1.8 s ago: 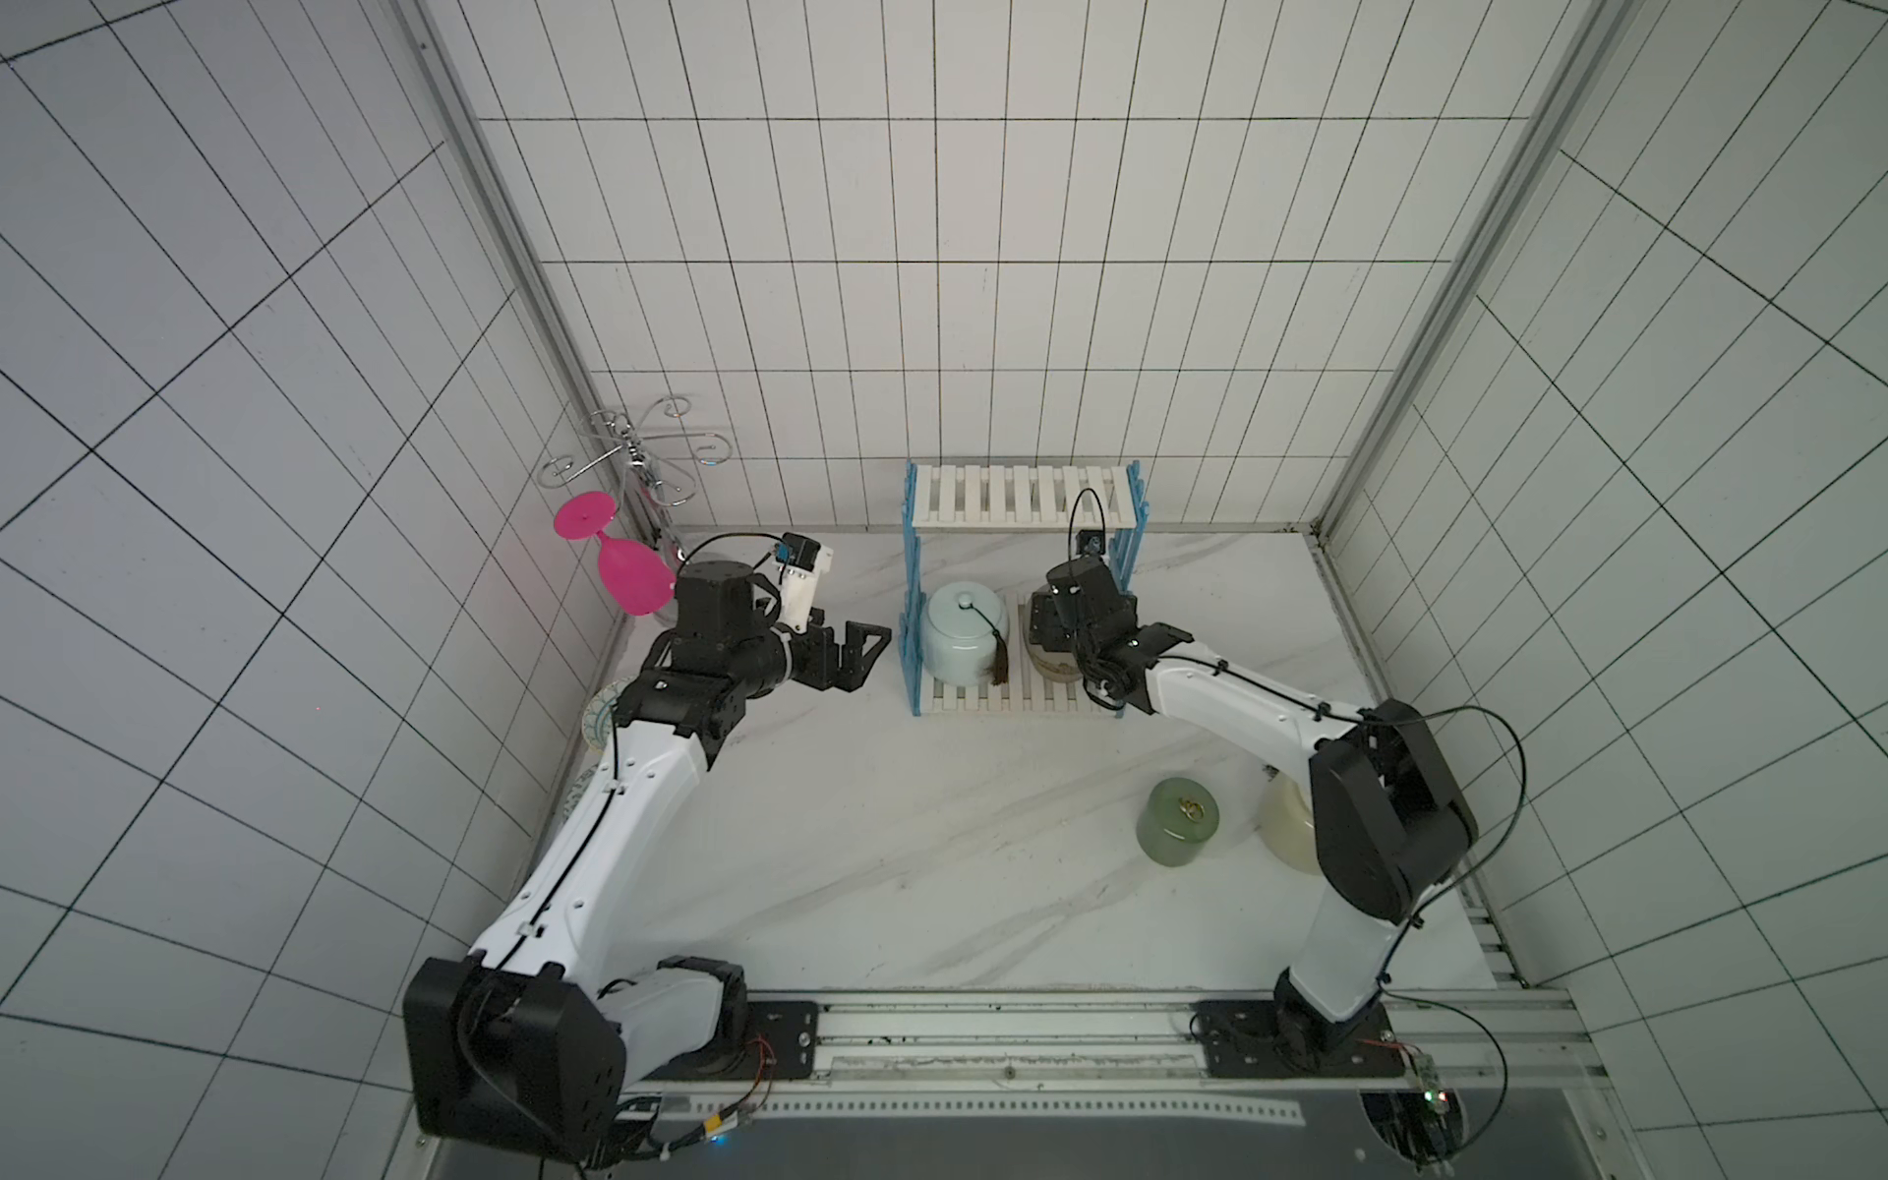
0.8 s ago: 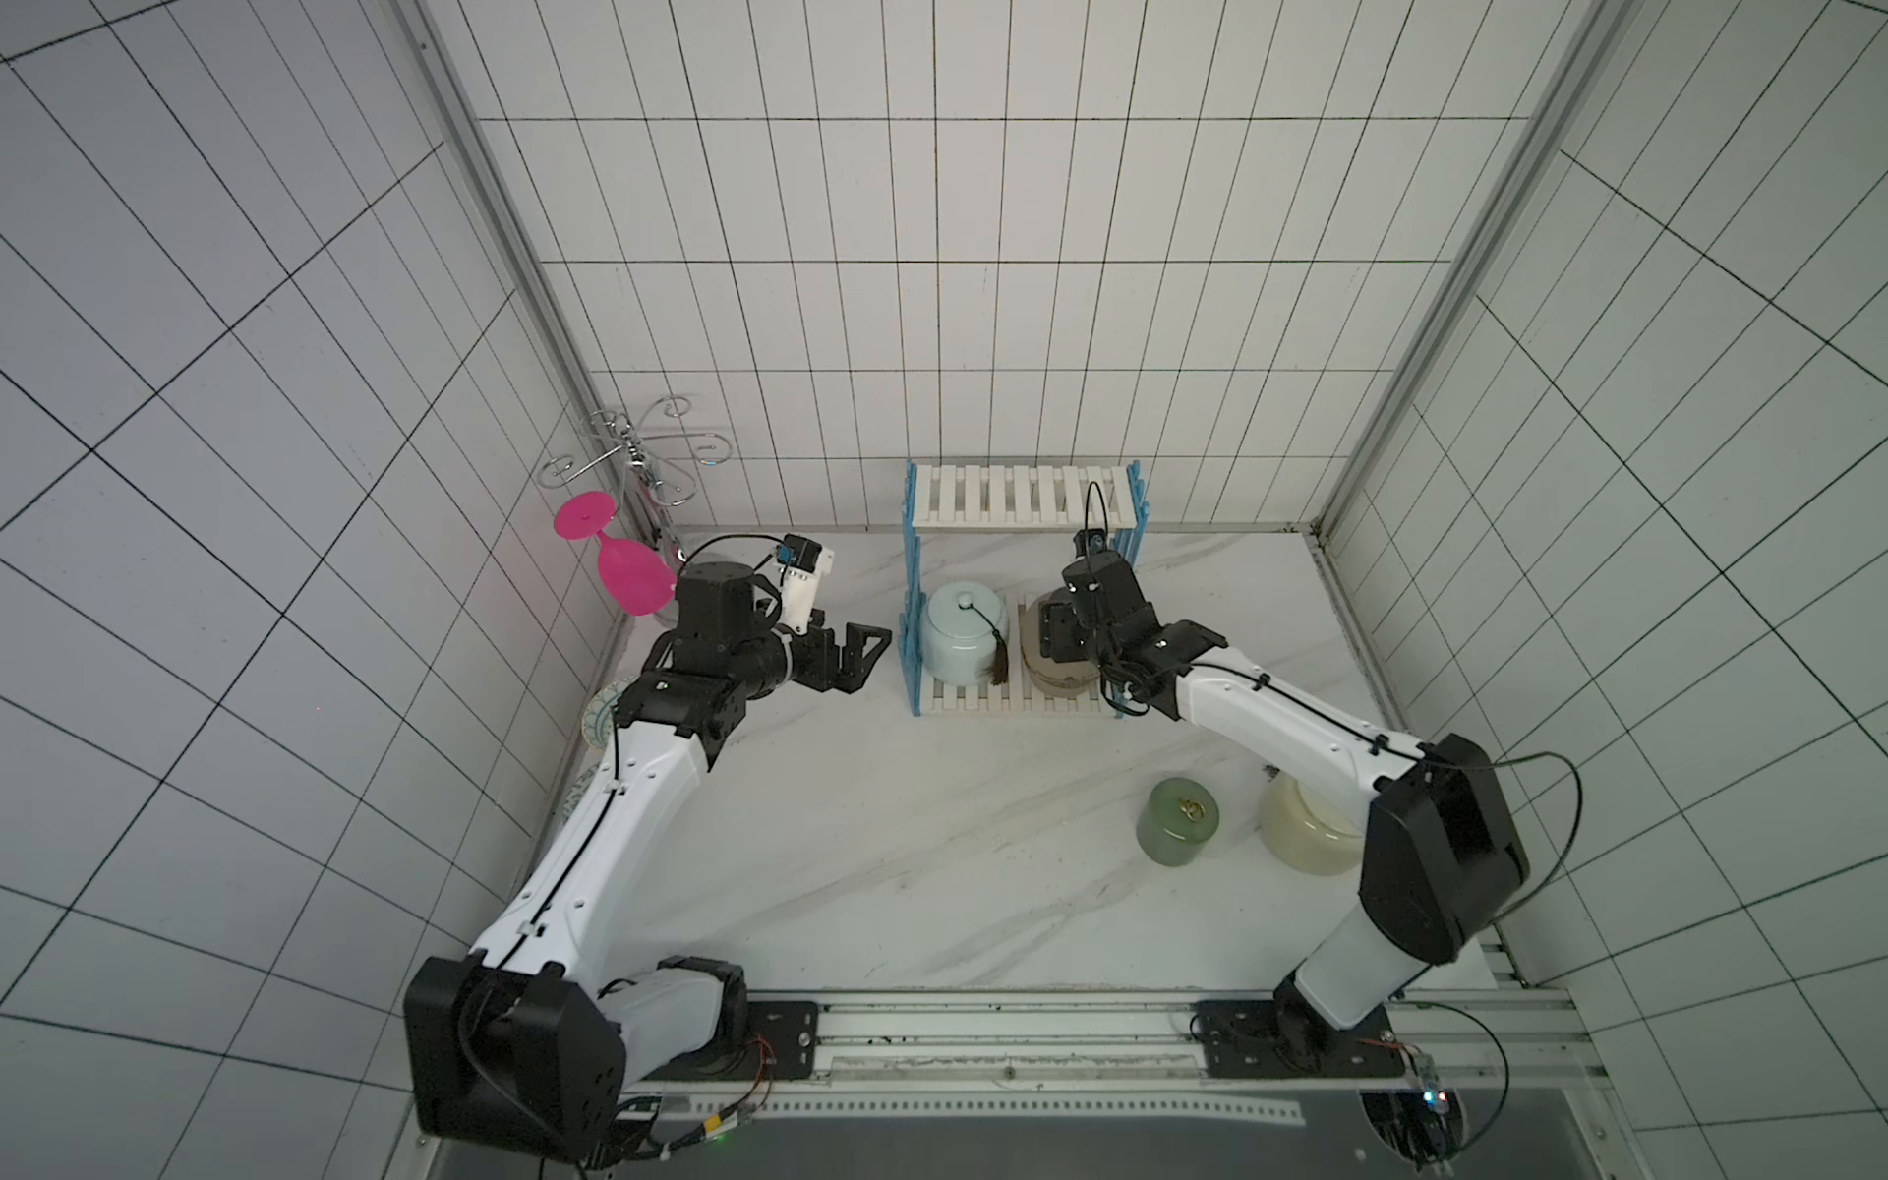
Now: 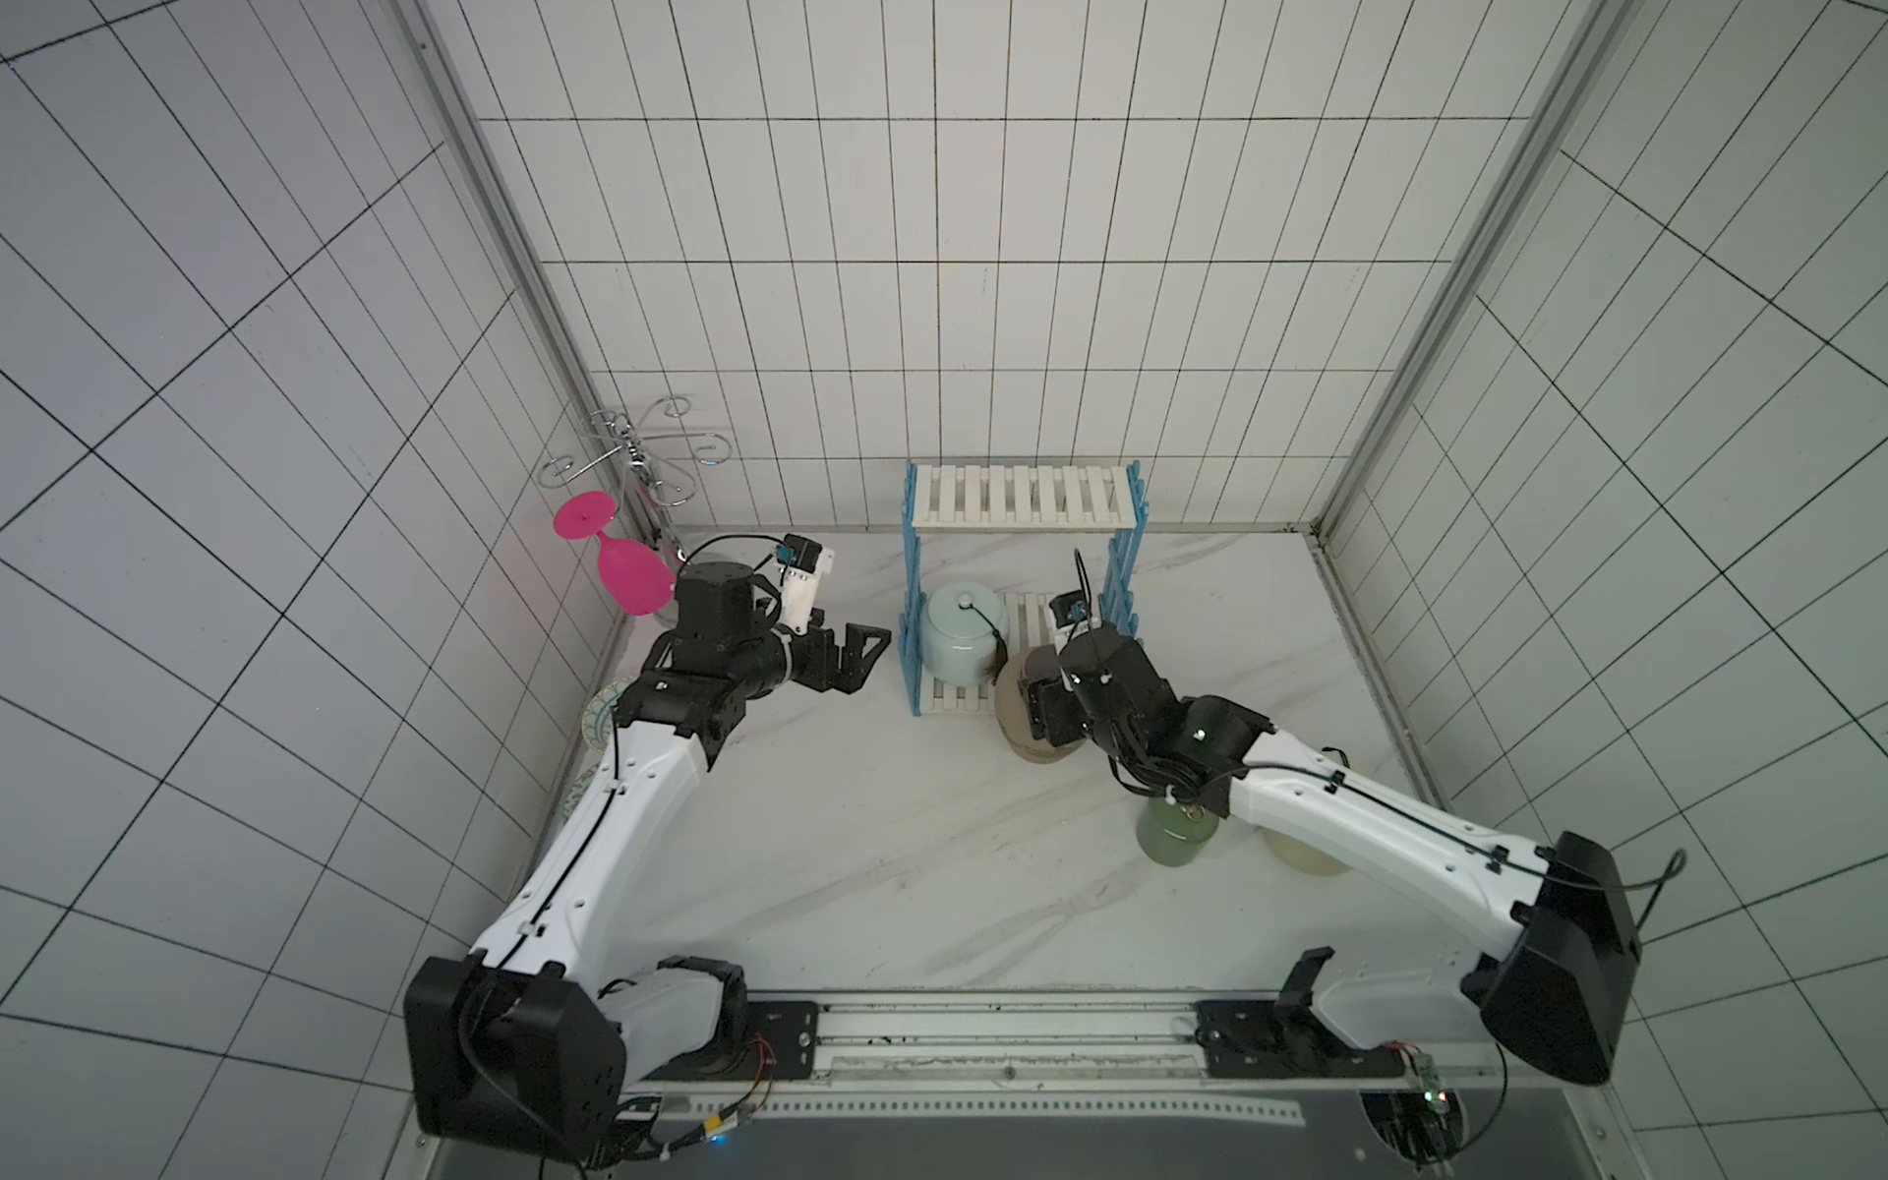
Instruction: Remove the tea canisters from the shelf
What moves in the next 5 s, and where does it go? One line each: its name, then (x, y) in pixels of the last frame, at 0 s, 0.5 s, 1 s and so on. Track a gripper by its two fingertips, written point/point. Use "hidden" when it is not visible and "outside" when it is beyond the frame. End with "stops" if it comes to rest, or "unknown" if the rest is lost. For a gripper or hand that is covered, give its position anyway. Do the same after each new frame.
brown round tea canister: (1044, 705) (1046, 755) (1041, 780) (1038, 796) stops
robot's left gripper: (825, 616)/(887, 637) (825, 616)/(887, 637) (824, 617)/(885, 637) (824, 617)/(885, 637) (822, 618)/(884, 638) (806, 612)/(869, 635) (790, 617)/(856, 647) (801, 686)/(863, 730) (795, 728)/(856, 765) stops
robot's right gripper: (1022, 684)/(1078, 667) (1032, 751)/(1086, 725) (1025, 775)/(1076, 747) (1013, 790)/(1063, 759) (1009, 780)/(1067, 742) (998, 728)/(1062, 692) (986, 665)/(1046, 637) (964, 615)/(1018, 594) (951, 599)/(1000, 583) (951, 593)/(991, 581) (951, 591)/(981, 582)

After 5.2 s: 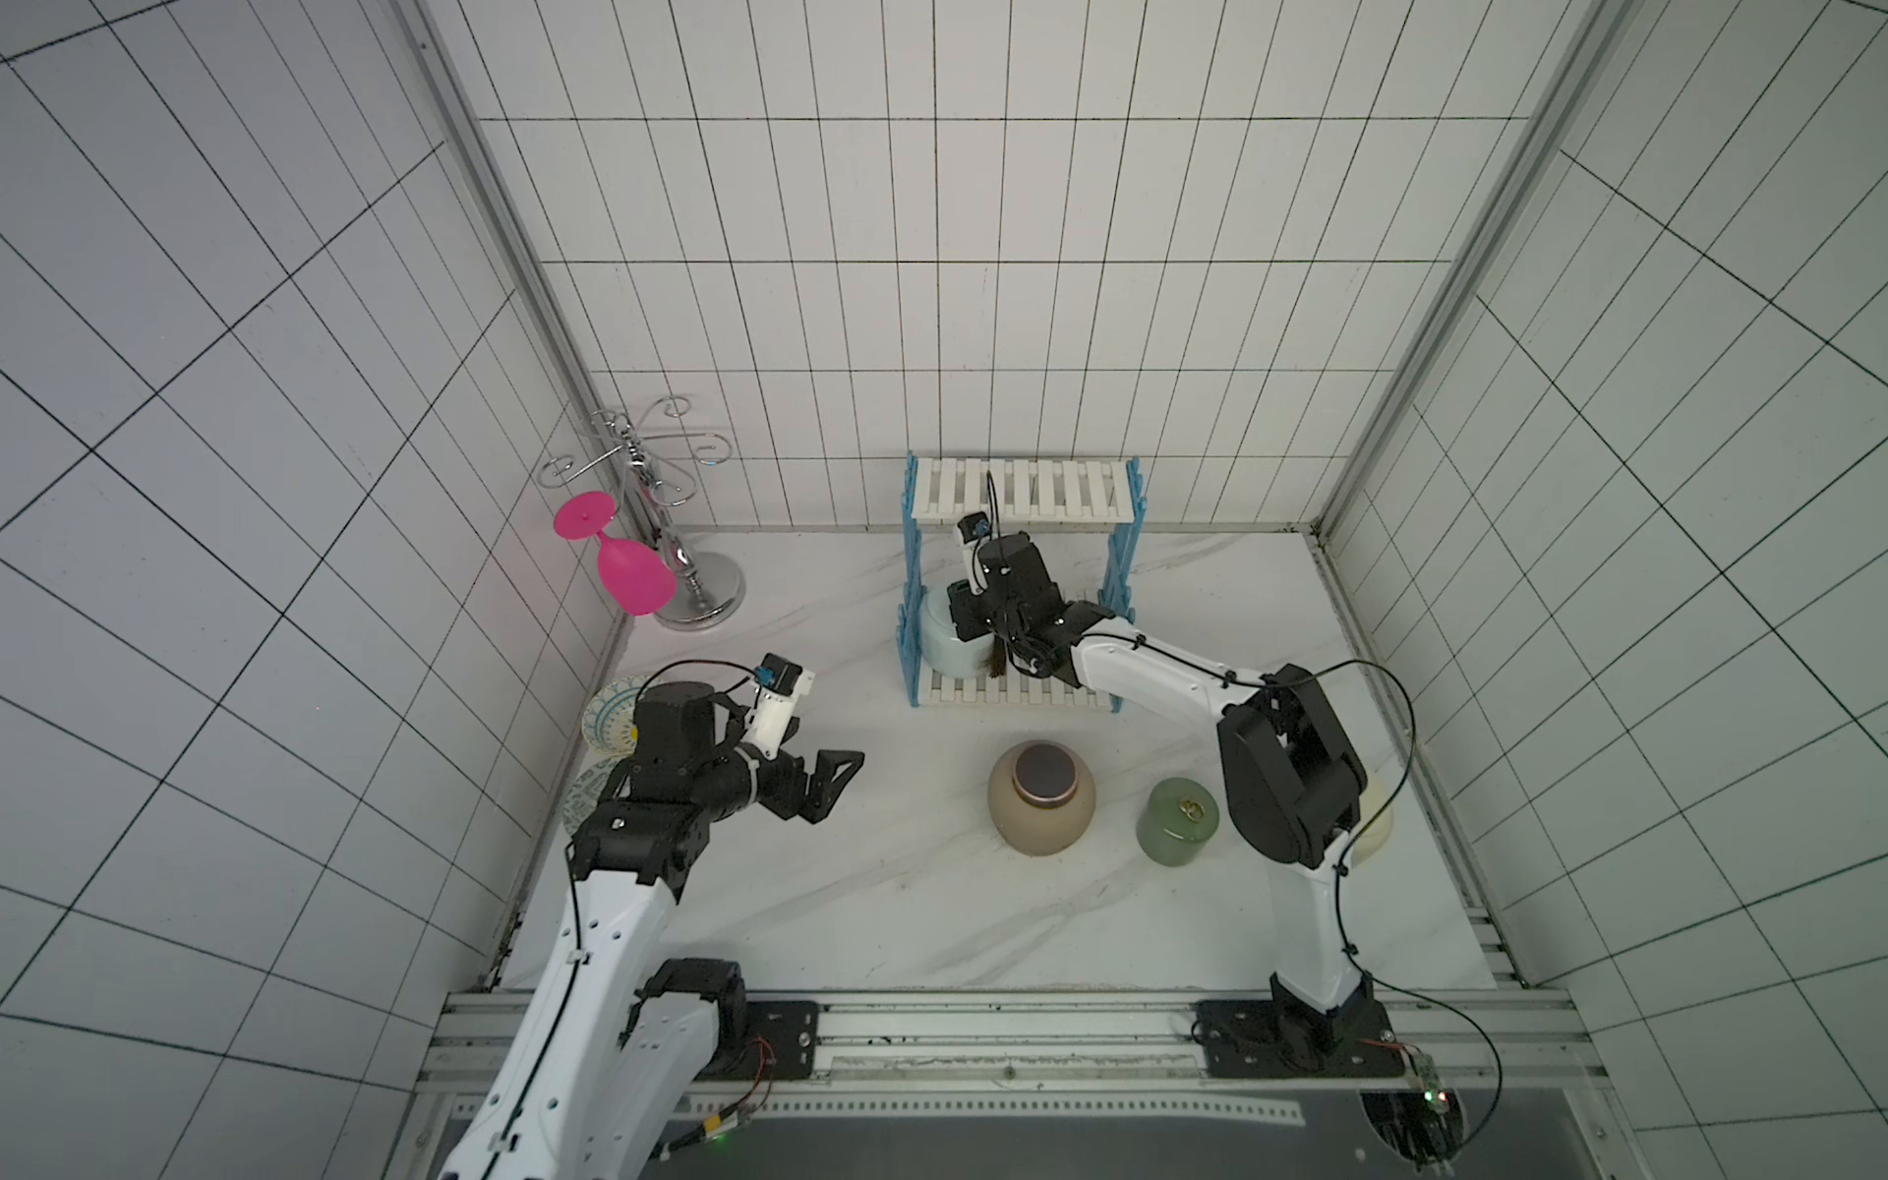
pale blue tea canister with tassel: (962, 628) (966, 636) (971, 650) (950, 663) (923, 708) (893, 766) (882, 782) stops
robot's left gripper: (800, 724)/(860, 758) (801, 723)/(860, 757) (801, 721)/(860, 755) (770, 714)/(838, 734) (700, 704)/(781, 703) (683, 704)/(766, 698) (683, 704)/(766, 698) (683, 702)/(767, 697) (684, 702)/(767, 697) (687, 694)/(771, 695) (704, 662)/(785, 667)
robot's right gripper: (952, 588)/(973, 581) (954, 587)/(966, 582) (964, 609)/(975, 605) (943, 613)/(955, 606) (909, 662)/(920, 653) (874, 728)/(884, 717) (859, 749)/(867, 738) (856, 762)/(865, 751) (837, 762)/(862, 730) (848, 715)/(895, 661) (957, 670)/(1022, 622)

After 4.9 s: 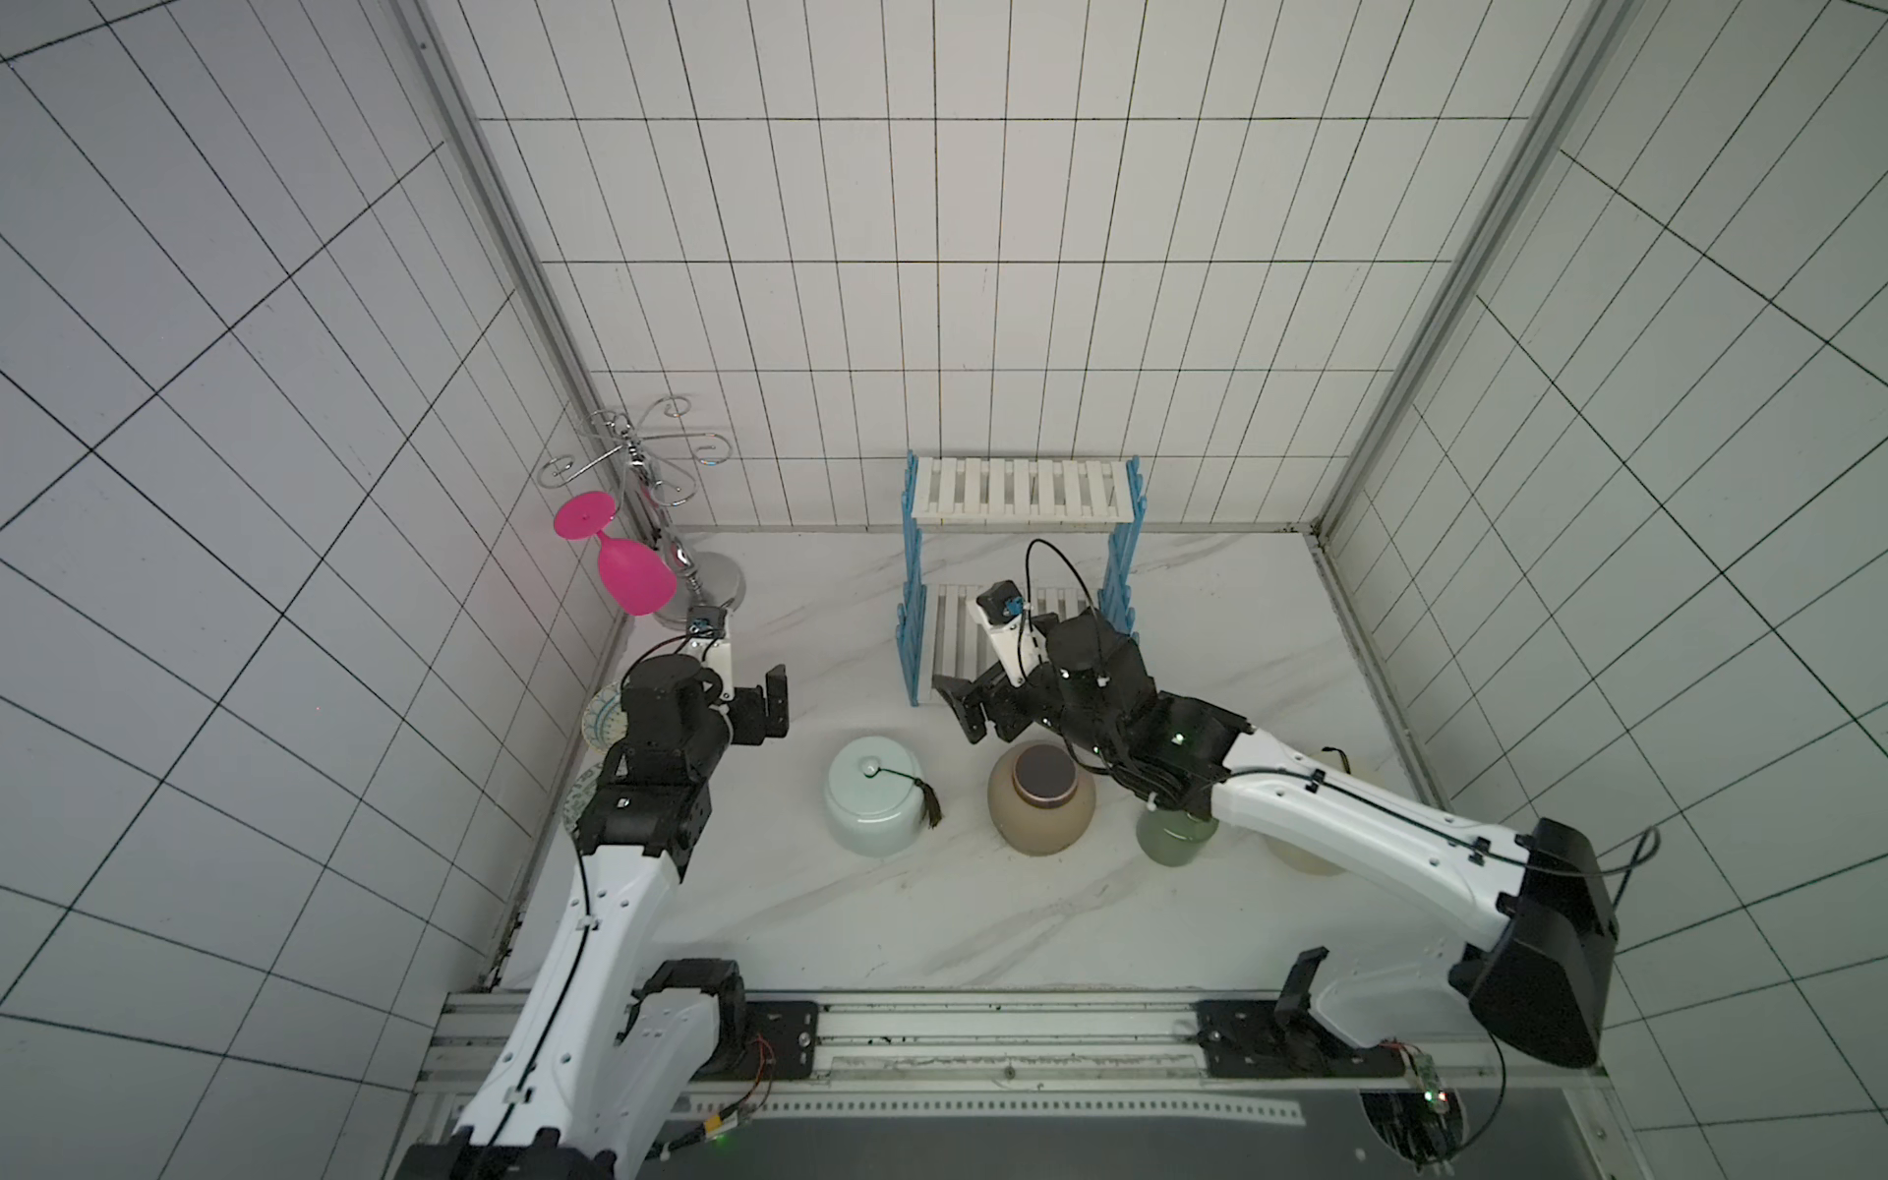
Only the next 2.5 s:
robot's left gripper: (698, 668)/(780, 672) (733, 643)/(806, 646) (741, 651)/(810, 651) (735, 655)/(804, 653) (722, 673)/(791, 666) (708, 664)/(777, 650)
robot's right gripper: (936, 679)/(999, 628) (1087, 644)/(1165, 615) (1203, 669)/(1289, 667) (1256, 677)/(1339, 694) stops

